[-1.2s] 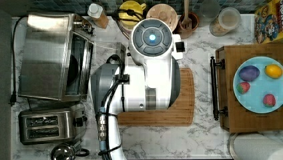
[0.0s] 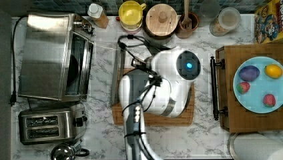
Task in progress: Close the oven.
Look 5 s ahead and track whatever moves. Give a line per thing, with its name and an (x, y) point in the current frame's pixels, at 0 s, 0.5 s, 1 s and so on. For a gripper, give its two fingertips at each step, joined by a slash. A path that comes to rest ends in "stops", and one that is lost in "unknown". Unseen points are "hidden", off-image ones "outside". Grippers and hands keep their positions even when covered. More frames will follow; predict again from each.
toaster oven glass door: (106, 72) (106, 72) (106, 72) (106, 72) (106, 72) (106, 72) (106, 72) (106, 72) (106, 72) (102, 71) (98, 69)
robot gripper: (149, 76)/(149, 80) (150, 82)/(150, 85) (144, 82)/(144, 86) (134, 81)/(134, 84) (125, 79)/(125, 83) (121, 78)/(121, 82) (120, 78)/(120, 81) (119, 77)/(119, 80) (118, 76)/(118, 79) (110, 73)/(110, 77) (101, 71)/(101, 74)

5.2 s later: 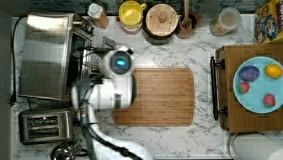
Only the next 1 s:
toaster oven glass door: (97, 69) (84, 67) (76, 65)
robot gripper: (98, 70)/(98, 73) (84, 67)/(84, 70) (74, 67)/(74, 70)

